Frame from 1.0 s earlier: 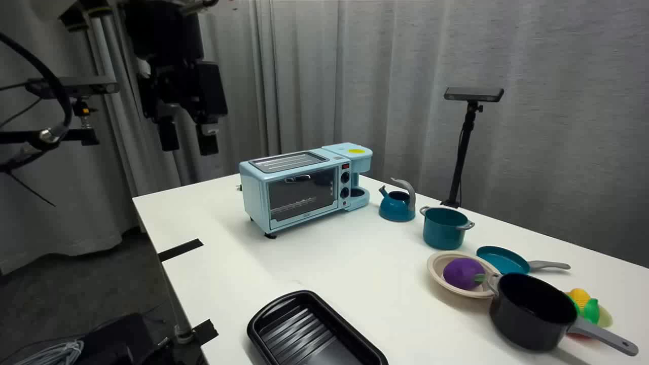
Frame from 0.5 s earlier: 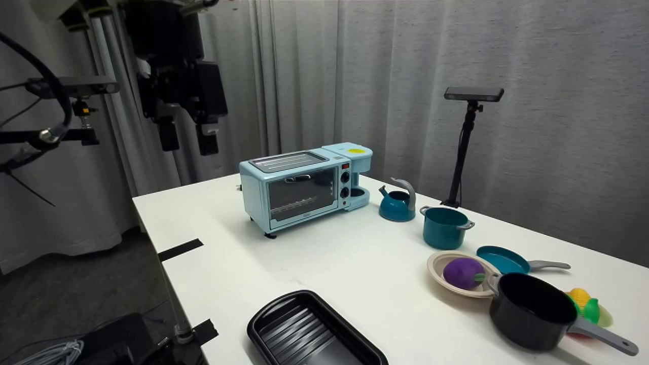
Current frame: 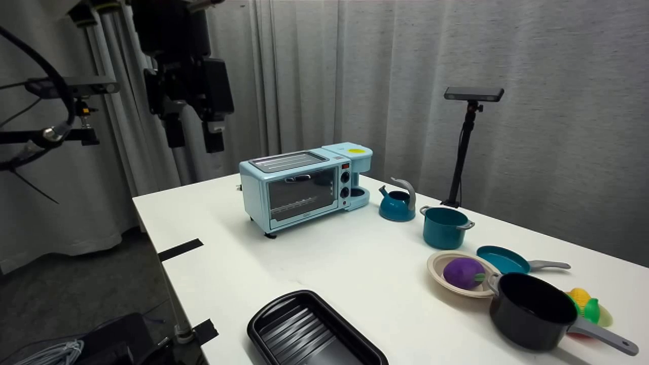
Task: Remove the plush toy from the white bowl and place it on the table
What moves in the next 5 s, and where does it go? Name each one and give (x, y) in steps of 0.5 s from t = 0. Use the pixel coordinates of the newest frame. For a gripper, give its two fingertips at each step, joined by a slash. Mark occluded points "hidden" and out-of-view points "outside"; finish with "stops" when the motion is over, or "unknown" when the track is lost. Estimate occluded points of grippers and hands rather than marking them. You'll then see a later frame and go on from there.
purple plush eggplant: (464, 274) (464, 274) (464, 274) (464, 274) (464, 274) (464, 274) (465, 274) (466, 275) (468, 265) (454, 212) (440, 191)
gripper: (215, 151)/(180, 147) (276, 138)/(239, 132) (353, 155)/(317, 145) (415, 192)/(380, 176) (448, 235)/(414, 215) (464, 257)/(432, 236) (473, 272)/(443, 251) (482, 284)/(458, 266) (474, 270)/(466, 264) (461, 213)/(456, 209) (456, 166)/(450, 163)

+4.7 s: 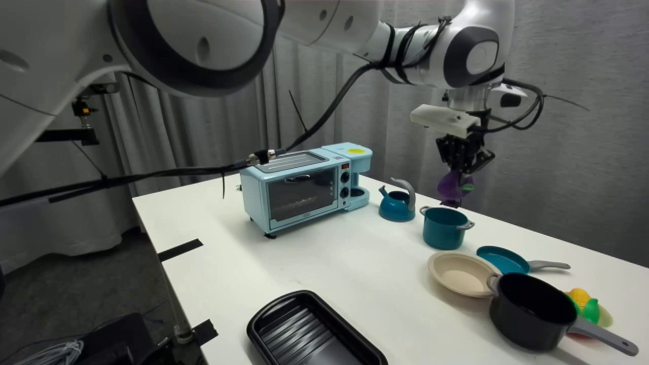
purple plush eggplant: (455, 186) (427, 195) (399, 215) (374, 257) (357, 278) (354, 287) (352, 291) stops
gripper: (462, 186)/(456, 183) (438, 165)/(432, 163) (404, 219)/(398, 215) (379, 259)/(374, 254) (361, 281)/(356, 276) (362, 288)/(353, 280) (370, 289)/(345, 267) (381, 258)/(351, 235) (384, 247)/(351, 225) stops

